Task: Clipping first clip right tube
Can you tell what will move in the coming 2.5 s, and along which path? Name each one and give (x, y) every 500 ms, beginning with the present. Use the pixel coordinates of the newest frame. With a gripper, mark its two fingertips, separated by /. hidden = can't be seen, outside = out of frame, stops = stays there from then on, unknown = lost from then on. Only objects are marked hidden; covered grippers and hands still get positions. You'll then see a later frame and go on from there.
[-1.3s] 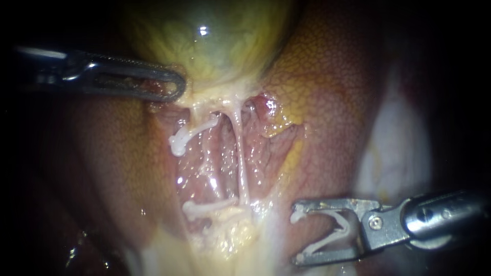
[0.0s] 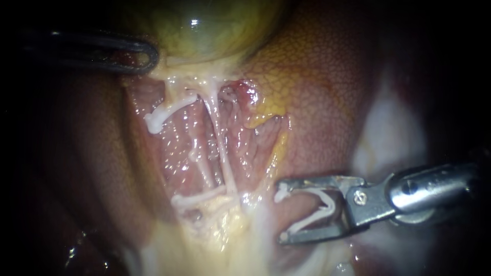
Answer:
white surgical clip: (308, 211) (286, 197) (264, 184) (242, 170) (229, 185) (217, 199)
right gripper: (278, 185)/(281, 240) (257, 173)/(259, 226) (236, 161)/(236, 211) (216, 150)/(214, 197) (200, 170)/(204, 211) (185, 191)/(194, 224)

